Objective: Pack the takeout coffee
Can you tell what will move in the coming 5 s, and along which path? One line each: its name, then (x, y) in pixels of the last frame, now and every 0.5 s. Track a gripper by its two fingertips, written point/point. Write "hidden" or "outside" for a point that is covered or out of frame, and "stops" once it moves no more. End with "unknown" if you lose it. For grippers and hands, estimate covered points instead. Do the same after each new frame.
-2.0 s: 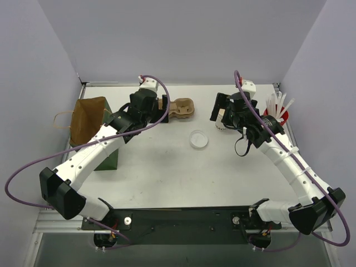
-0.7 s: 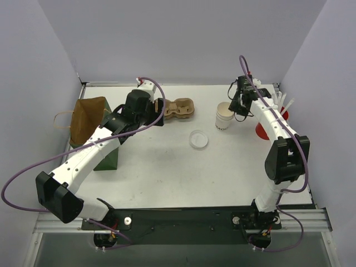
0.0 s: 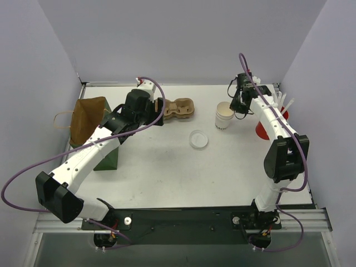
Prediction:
white paper cup: (224, 114) (224, 114) (225, 110) (219, 102) (198, 118) (175, 146) (171, 150) stops
robot's left gripper: (146, 114)/(163, 116) (145, 113)/(163, 115) (145, 113)/(162, 114) (144, 112)/(163, 114) (139, 110)/(160, 111) (138, 111)/(158, 112) (137, 111)/(158, 112) (135, 111)/(155, 111) (135, 111)/(155, 112) stops
robot's right gripper: (234, 110)/(235, 110) (234, 112)/(234, 112) (234, 109)/(234, 109) (237, 97)/(237, 97) (204, 118)/(204, 118) (180, 143)/(180, 143) (176, 144)/(183, 143) (193, 122)/(196, 122) (191, 131)/(192, 131) (189, 133)/(190, 133) (190, 135)/(190, 135)

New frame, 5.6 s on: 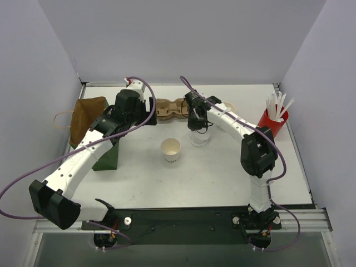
robot's right gripper: (192, 129)/(192, 129) (193, 130)/(193, 130) (191, 136)/(194, 136) (193, 135)/(195, 135) (194, 137)/(194, 137) (195, 136)/(195, 136) (195, 137)/(195, 137) (196, 137)/(196, 137) (198, 132)/(198, 132) (197, 135)/(198, 135) (196, 137)/(197, 137)

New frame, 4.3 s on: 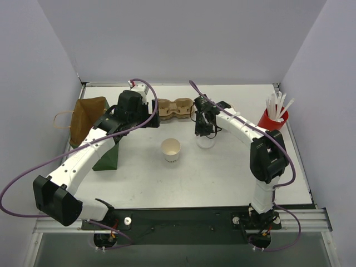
robot's right gripper: (197, 135)/(199, 135) (196, 137)/(197, 137) (196, 137)/(197, 137) (196, 139)/(196, 139) (196, 139)/(196, 139) (199, 136)/(199, 136) (202, 137)/(202, 137) (204, 137)/(207, 137) (220, 142)/(221, 142) stops

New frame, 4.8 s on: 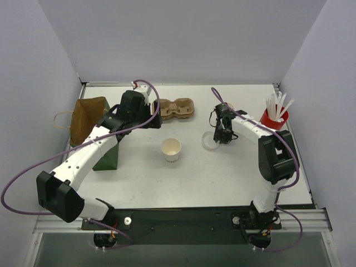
robot's right gripper: (217, 142)/(219, 142) (219, 143)/(220, 143) (219, 143)/(221, 144) (212, 141)/(214, 141) (206, 137)/(207, 137) (205, 139)/(205, 139) (205, 139)/(205, 139) (205, 139)/(205, 139) (203, 138)/(203, 138) (202, 140)/(203, 140) (203, 141)/(203, 141)

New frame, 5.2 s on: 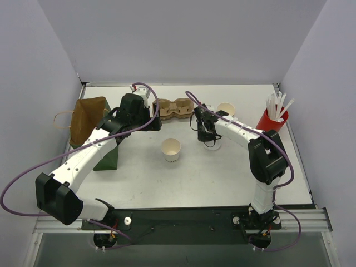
white plastic lid: (212, 141) (213, 140) (210, 130) (205, 118) (188, 112) (180, 110) (179, 108) (178, 107) stops
robot's left gripper: (142, 123)/(161, 123) (143, 123)/(161, 123) (145, 123)/(163, 123) (157, 118)/(172, 117) (164, 111)/(174, 109) (168, 107)/(174, 106) (168, 108)/(173, 106) (170, 106)/(175, 104) (172, 105)/(176, 103) stops
robot's right gripper: (203, 141)/(203, 141) (206, 139)/(206, 139) (207, 131)/(207, 131) (197, 112)/(197, 112) (184, 106)/(184, 106) (182, 103)/(182, 103) (182, 101)/(182, 101) stops

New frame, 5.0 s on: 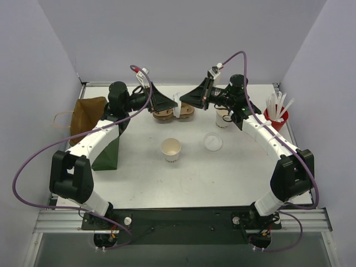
white plastic lid: (177, 105) (177, 107) (177, 115) (173, 132) (172, 139) (171, 142) (171, 145) stops
robot's left gripper: (174, 105)/(178, 103) (174, 106)/(178, 104) (173, 110)/(179, 108) (167, 120)/(180, 123) (159, 136)/(175, 143) (161, 140)/(176, 148) stops
robot's right gripper: (180, 100)/(180, 100) (181, 101)/(181, 102) (185, 106)/(187, 108) (202, 111)/(205, 113) (203, 118)/(206, 120) (203, 120)/(206, 121) stops

